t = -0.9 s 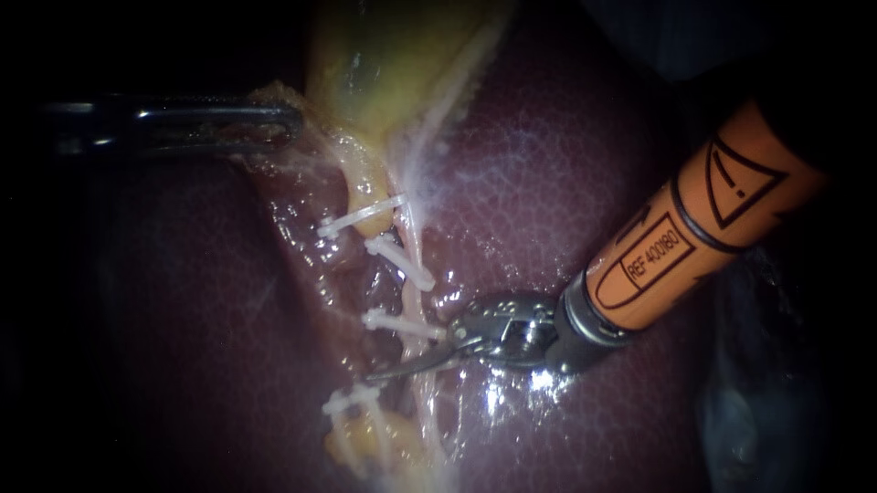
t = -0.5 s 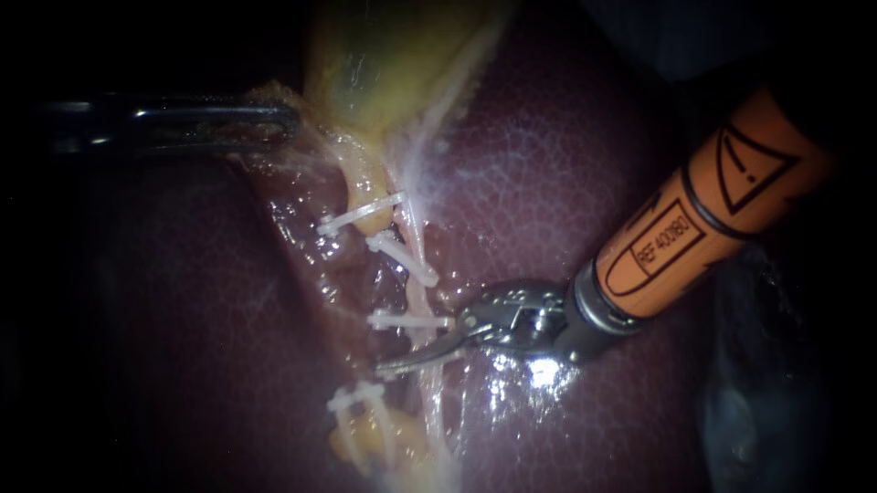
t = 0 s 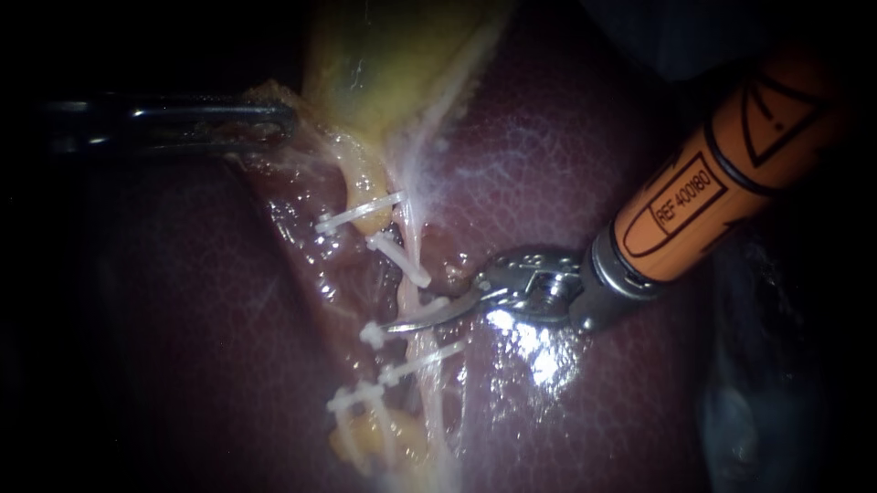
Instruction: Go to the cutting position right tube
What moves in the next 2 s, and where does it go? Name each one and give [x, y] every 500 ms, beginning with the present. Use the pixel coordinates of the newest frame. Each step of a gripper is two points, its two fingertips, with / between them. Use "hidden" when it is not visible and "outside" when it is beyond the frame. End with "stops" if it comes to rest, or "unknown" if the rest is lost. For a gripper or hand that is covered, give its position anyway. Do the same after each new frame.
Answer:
pale pink tube with white clips: [414, 323] [401, 325] [385, 326] stops
right gripper: [388, 330]/[385, 327] [375, 333]/[373, 330] [345, 326]/[341, 322] [341, 338]/[329, 314] [337, 351]/[316, 306]

